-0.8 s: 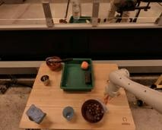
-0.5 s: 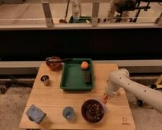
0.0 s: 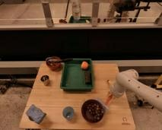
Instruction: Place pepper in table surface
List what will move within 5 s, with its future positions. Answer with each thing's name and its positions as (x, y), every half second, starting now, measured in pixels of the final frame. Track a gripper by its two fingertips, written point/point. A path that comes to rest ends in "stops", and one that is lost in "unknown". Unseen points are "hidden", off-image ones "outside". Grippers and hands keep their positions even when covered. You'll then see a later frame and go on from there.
red chili pepper: (109, 99) (112, 99) (115, 100) (114, 101) (113, 103) (114, 106) (115, 108) stops
robot's right gripper: (110, 97)/(109, 96) (115, 95)/(114, 94) (117, 96)/(116, 95) (117, 97)/(115, 96) (114, 99)/(113, 99) (114, 102)/(113, 102) (120, 106)/(108, 102) (124, 107)/(106, 99) (124, 106)/(107, 97) stops

